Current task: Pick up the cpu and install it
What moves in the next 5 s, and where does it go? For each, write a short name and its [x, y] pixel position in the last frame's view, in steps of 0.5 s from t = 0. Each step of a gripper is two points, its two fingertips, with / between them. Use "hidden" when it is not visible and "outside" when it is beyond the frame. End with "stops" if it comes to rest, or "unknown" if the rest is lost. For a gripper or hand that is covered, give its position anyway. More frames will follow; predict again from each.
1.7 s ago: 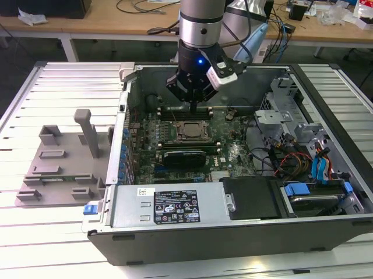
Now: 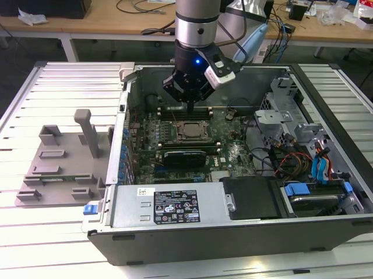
gripper: [189, 113]/[189, 113] [187, 113]/[187, 113] [185, 113]/[185, 113] [180, 112]/[180, 112] [176, 112]/[175, 112] [170, 112]/[170, 112] [166, 112]/[166, 112] [163, 112]/[163, 112] [163, 110]/[163, 110] [163, 108]/[163, 108] [167, 108]/[166, 108]

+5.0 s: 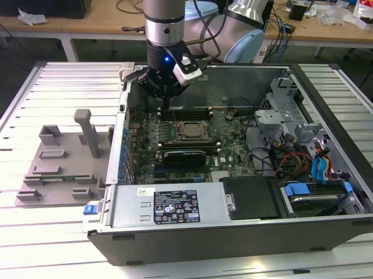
thin metal CPU socket lever: [174, 116] [178, 116] [183, 116] [187, 116] stops
gripper: [167, 108]/[166, 108] [170, 108]/[170, 108] [173, 108]/[173, 108] [178, 108]/[177, 108] [178, 108]/[177, 108] [178, 109]/[177, 109] [178, 110]/[177, 110] [178, 112]/[177, 112] [181, 115]/[180, 115] stops

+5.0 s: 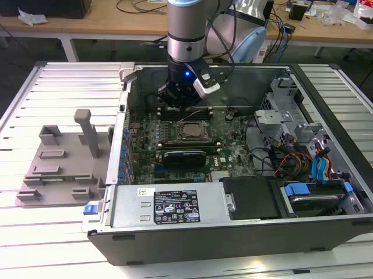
gripper: [182, 116]/[182, 116] [182, 117]/[182, 117] [182, 117]/[182, 117] [185, 118]/[185, 118] [187, 118]/[187, 118] [190, 119]/[189, 119] [197, 121]/[196, 121] stops

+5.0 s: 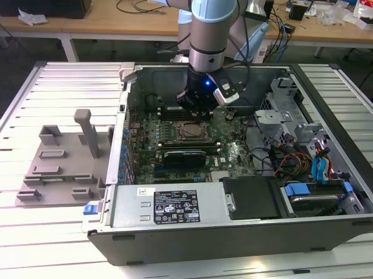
gripper: [198, 121]/[197, 121] [199, 121]/[199, 121] [199, 121]/[198, 121] [199, 121]/[198, 121] [199, 118]/[199, 118] [199, 121]/[199, 121] [200, 124]/[200, 124] [200, 122]/[200, 122] [201, 117]/[201, 117] [202, 113]/[202, 113] [202, 113]/[202, 113]

